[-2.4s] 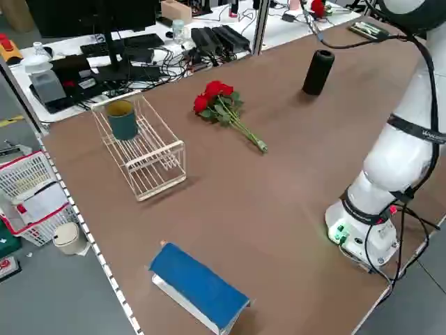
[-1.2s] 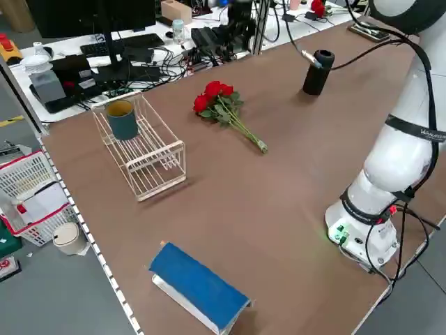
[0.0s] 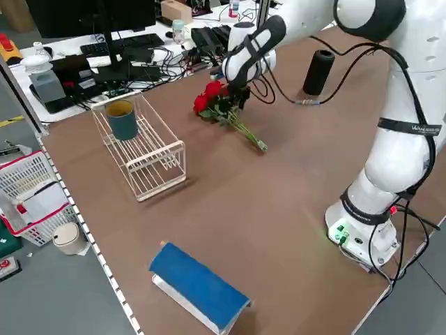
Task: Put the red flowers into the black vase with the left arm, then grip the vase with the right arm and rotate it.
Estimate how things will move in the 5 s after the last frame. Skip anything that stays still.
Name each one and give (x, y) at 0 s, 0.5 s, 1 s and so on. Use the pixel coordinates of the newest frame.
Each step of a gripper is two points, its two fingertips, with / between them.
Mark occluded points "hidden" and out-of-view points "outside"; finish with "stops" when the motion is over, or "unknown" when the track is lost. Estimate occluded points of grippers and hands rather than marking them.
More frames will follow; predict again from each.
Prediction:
red rose bouquet: (226, 112) (226, 112) (226, 112) (224, 107) (221, 102) (227, 85) (247, 53) (266, 21) (291, 1) (318, 1) (325, 1)
black robot gripper: (223, 117)/(241, 108) (225, 123)/(239, 114) (226, 129)/(238, 121) (226, 122)/(235, 116) (226, 115)/(232, 111) (226, 111)/(230, 108) outside outside outside outside outside

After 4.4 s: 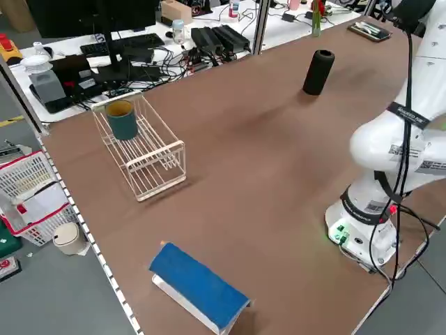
red rose bouquet: (317, 1) (323, 1) (330, 0) (333, 1) (334, 2) (336, 5) (335, 11) (335, 17) (335, 23) (335, 25) (335, 29)
black robot gripper: outside outside outside outside outside (332, 13)/(331, 9) (330, 24)/(330, 20) (329, 35)/(328, 31) (327, 43)/(327, 39) stops

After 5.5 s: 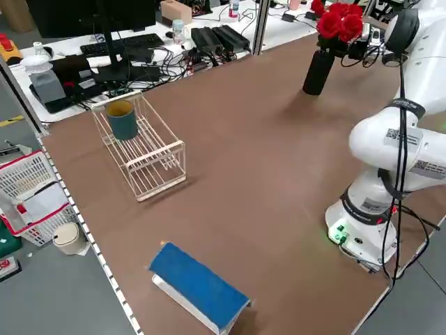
black robot gripper: (323, 47)/(323, 43) (325, 48)/(324, 44) (324, 48)/(324, 44) (323, 48)/(322, 44) (322, 48)/(321, 44) (321, 49)/(321, 44) (322, 50)/(322, 43) (325, 52)/(325, 42) (327, 55)/(329, 41) (330, 57)/(333, 41) (334, 58)/(338, 44)

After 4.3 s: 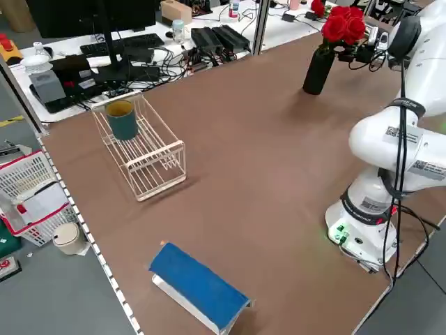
black robot gripper: (328, 57)/(331, 40) (333, 58)/(336, 43) (340, 54)/(343, 39) (353, 42)/(355, 26) (364, 32)/(364, 15) outside outside outside outside outside (249, 17)/(269, 10)

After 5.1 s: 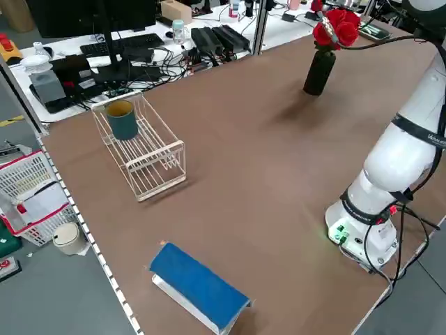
red rose bouquet: (333, 36) (333, 36) (333, 37) (334, 37) (333, 36) (333, 35) (333, 34) (333, 33) (335, 32) (339, 32) (342, 33)
black cylindrical vase: (320, 73) (320, 73) (320, 73) (320, 73) (321, 73) (321, 73) (321, 73) (323, 73) (325, 73) (327, 71) (330, 69)
black robot gripper: (249, 17)/(269, 10) (248, 14)/(267, 8) (245, 15)/(264, 8) (241, 16)/(261, 9) (240, 15)/(260, 9) (241, 15)/(261, 8) (242, 13)/(261, 6) (242, 11)/(262, 4) stops

